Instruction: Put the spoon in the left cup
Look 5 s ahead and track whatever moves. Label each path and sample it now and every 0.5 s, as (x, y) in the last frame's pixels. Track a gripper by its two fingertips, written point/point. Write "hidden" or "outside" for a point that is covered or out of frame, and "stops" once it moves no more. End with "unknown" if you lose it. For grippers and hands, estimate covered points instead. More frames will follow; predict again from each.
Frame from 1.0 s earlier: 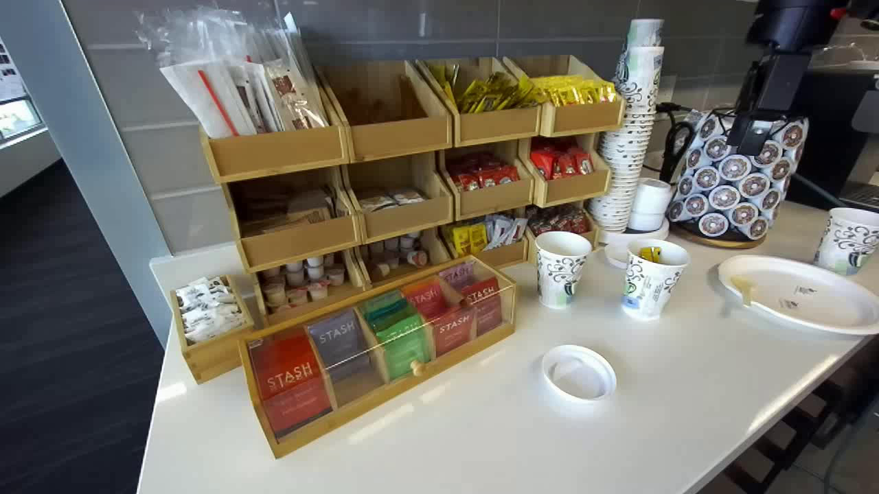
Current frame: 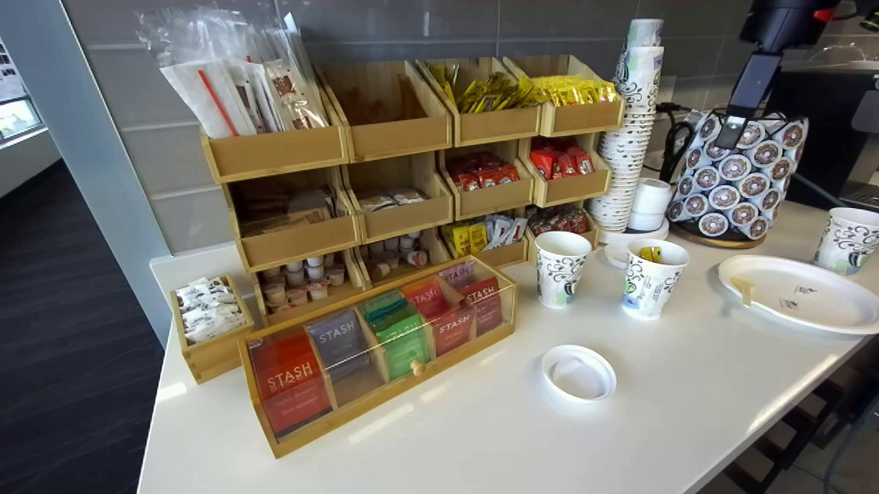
gripper: (730, 140)/(725, 149) (747, 159)/(716, 166) (797, 195)/(746, 203) (823, 216)/(765, 221) (825, 236)/(761, 239) (824, 271)/(756, 266) (793, 284)/(744, 276) (783, 288)/(743, 281) (776, 291)/(743, 285) (772, 297)/(743, 291) (762, 296)/(745, 292)

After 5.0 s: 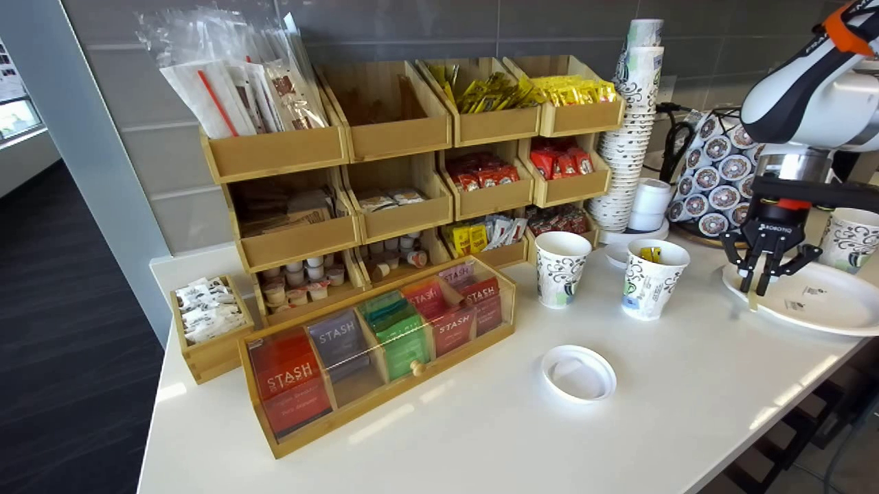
cream plastic spoon: (750, 292) (750, 288) (777, 261) (777, 237) (725, 234) (682, 241) (642, 243) (579, 248) (549, 248) (551, 250) hidden
white paper plate: (808, 295) (788, 286) stops
gripper: (762, 296)/(745, 292) (757, 290)/(748, 288) (788, 267)/(777, 265) (798, 239)/(786, 236) (725, 238)/(715, 232) (689, 245)/(680, 239) (645, 247)/(635, 240) (578, 250)/(570, 243) (555, 246)/(547, 240) (555, 248)/(548, 242) (564, 252)/(542, 233)

